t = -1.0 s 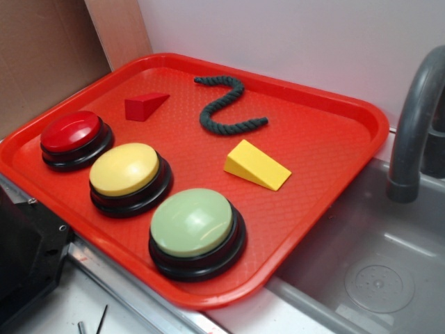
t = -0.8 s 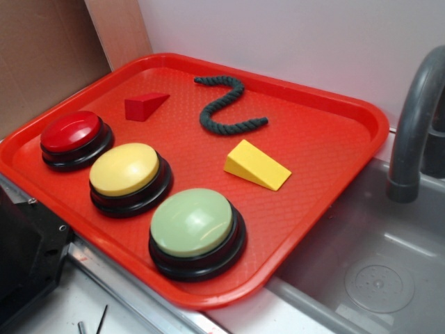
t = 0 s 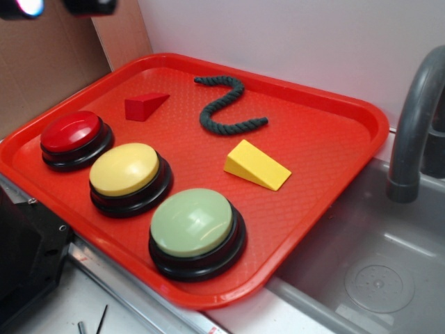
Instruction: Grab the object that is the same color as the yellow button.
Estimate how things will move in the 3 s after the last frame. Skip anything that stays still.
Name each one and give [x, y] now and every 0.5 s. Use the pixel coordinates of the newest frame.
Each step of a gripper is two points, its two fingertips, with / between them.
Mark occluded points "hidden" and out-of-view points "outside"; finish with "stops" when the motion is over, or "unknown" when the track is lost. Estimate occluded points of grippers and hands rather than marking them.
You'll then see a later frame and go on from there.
yellow wedge block: [256, 166] [256, 166] [256, 166] [256, 166] [249, 142] [240, 113] [232, 84]
robot's right gripper: [33, 26]/[91, 24] [126, 72]/[191, 50] [183, 124]/[239, 96] [226, 172]/[274, 147] [238, 179]/[277, 158] [236, 169]/[273, 156] [223, 114]/[266, 113]

